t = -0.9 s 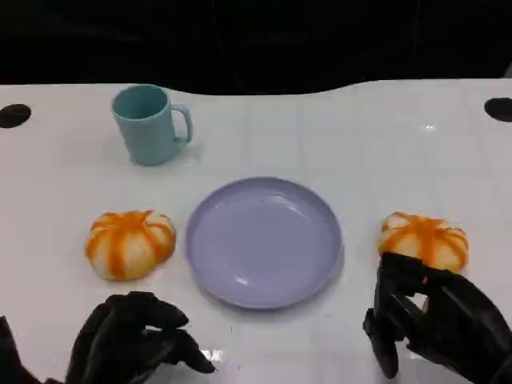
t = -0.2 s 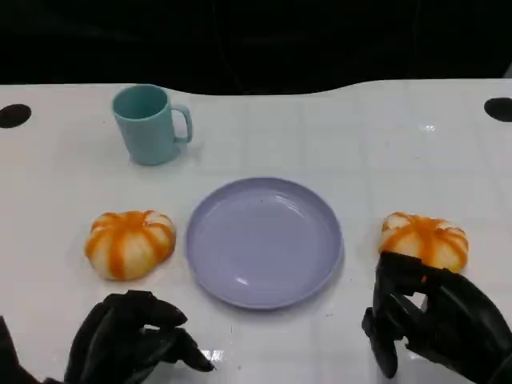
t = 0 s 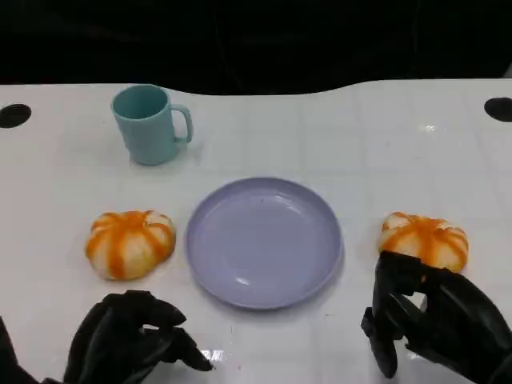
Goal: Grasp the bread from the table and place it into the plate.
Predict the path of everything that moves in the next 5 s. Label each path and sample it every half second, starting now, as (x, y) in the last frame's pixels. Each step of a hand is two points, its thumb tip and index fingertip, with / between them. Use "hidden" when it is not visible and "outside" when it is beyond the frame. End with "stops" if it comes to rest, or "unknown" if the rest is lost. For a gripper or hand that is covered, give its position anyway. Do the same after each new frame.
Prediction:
orange-striped bread bun: (423, 249) (423, 249) (423, 249) (423, 249) (423, 249) (423, 249) (422, 248) (417, 245) (412, 241) (411, 229) (404, 203)
hand on the right: (389, 296)/(364, 326) (392, 276)/(364, 261) (402, 270)/(371, 196) (413, 284)/(370, 205) (421, 299)/(363, 218) (422, 294)/(362, 220) (429, 288)/(371, 218) (423, 281)/(371, 220) (418, 274)/(371, 222) (412, 263)/(375, 217) (401, 242)/(372, 195)

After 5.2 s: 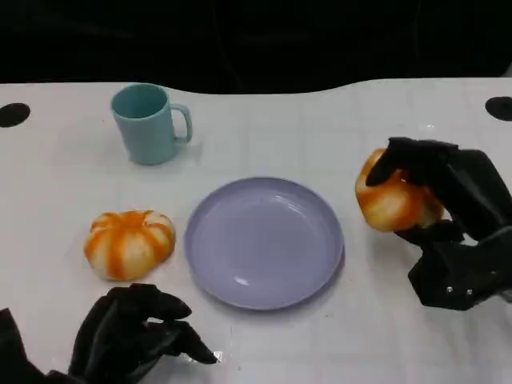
orange-striped bread bun: (400, 190) (346, 194) (310, 203) (295, 210) (282, 216) (268, 230) (254, 244) (239, 258) stops
hand on the right: (395, 231)/(369, 183) (350, 236)/(314, 190) (316, 244)/(279, 202) (301, 248)/(263, 207) (286, 254)/(244, 200) (301, 261)/(262, 203) (316, 268)/(279, 207) (330, 275)/(297, 210) (363, 281)/(343, 262) (381, 302)/(378, 302) (381, 313)/(379, 312)

